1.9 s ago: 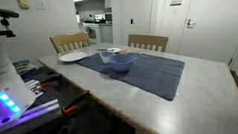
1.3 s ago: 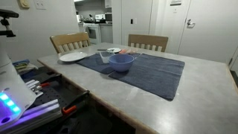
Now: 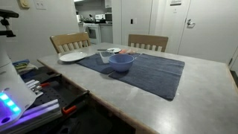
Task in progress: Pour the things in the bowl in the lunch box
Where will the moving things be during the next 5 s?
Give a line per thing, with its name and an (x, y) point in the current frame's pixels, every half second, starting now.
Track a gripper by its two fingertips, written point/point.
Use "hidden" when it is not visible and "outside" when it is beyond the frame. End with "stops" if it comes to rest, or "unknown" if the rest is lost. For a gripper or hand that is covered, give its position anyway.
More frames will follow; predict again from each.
gripper: outside outside (105, 4)/(91, 1) (115, 16)/(102, 14) (115, 16)/(102, 15) (128, 22)/(115, 23) (140, 34)/(127, 36) (136, 50)/(124, 50) (126, 62)/(117, 57) (126, 64)/(118, 58) (124, 63)/(115, 56)

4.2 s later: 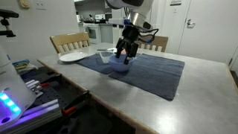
gripper: (126, 64)/(118, 58) (125, 63)/(116, 57) (123, 63)/(115, 56) (125, 65)/(116, 59) (126, 66)/(117, 60) (123, 67)/(114, 61) (125, 68)/(116, 62) (127, 70)/(119, 65) (126, 71)/(123, 68) (127, 67)/(126, 67) (127, 66)/(126, 66)

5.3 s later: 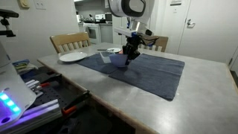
blue plastic bowl: (120, 60) (121, 55) (120, 50) (119, 45) (116, 43) (113, 43) (109, 44) (109, 43) (108, 42) (112, 42) (120, 40)
gripper: (127, 65)/(126, 64) (127, 60)/(127, 59) (128, 54)/(127, 54) (127, 48)/(126, 48) (126, 45)/(125, 45) (122, 45)/(121, 44) (117, 45)/(116, 45) (114, 43)/(113, 43) (115, 41)/(114, 41) (120, 43)/(119, 43) (129, 40)/(128, 40)

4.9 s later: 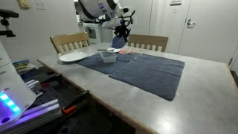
blue plastic bowl: (118, 42) (127, 37) (129, 34) (116, 36) (102, 37) (101, 37) (102, 38) (105, 41) (111, 40) (117, 39) (118, 40)
gripper: (126, 42)/(125, 42) (135, 35)/(134, 35) (138, 30)/(137, 30) (124, 32)/(123, 33) (111, 35)/(110, 36) (110, 34)/(109, 34) (110, 33)/(109, 34) (111, 37)/(110, 37) (116, 35)/(115, 36) (121, 34)/(121, 35) (122, 35)/(122, 35)

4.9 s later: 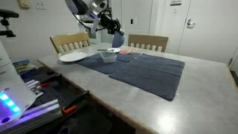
blue plastic bowl: (118, 39) (118, 41) (115, 41) (112, 40) (107, 39) (104, 38) (104, 37) (106, 36) (109, 37) (113, 40) (115, 42)
gripper: (123, 35)/(122, 35) (122, 35)/(121, 36) (119, 36)/(118, 37) (115, 36)/(115, 37) (111, 36)/(110, 37) (106, 36)/(106, 37) (108, 37)/(107, 37) (110, 38)/(109, 39) (113, 37)/(113, 37) (118, 41)/(117, 41) (119, 43)/(118, 43)

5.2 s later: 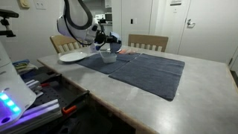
blue plastic bowl: (115, 42) (115, 42) (115, 42) (115, 39) (114, 37) (112, 37) (111, 36) (111, 32) (112, 28) (123, 21) (139, 24)
gripper: (119, 43)/(118, 43) (119, 43)/(119, 43) (119, 43)/(118, 43) (120, 38)/(119, 39) (118, 38)/(117, 38) (117, 38)/(116, 39) (115, 35)/(114, 35) (113, 32)/(113, 32) (116, 26)/(115, 27) (126, 19)/(126, 19) (142, 21)/(142, 22)

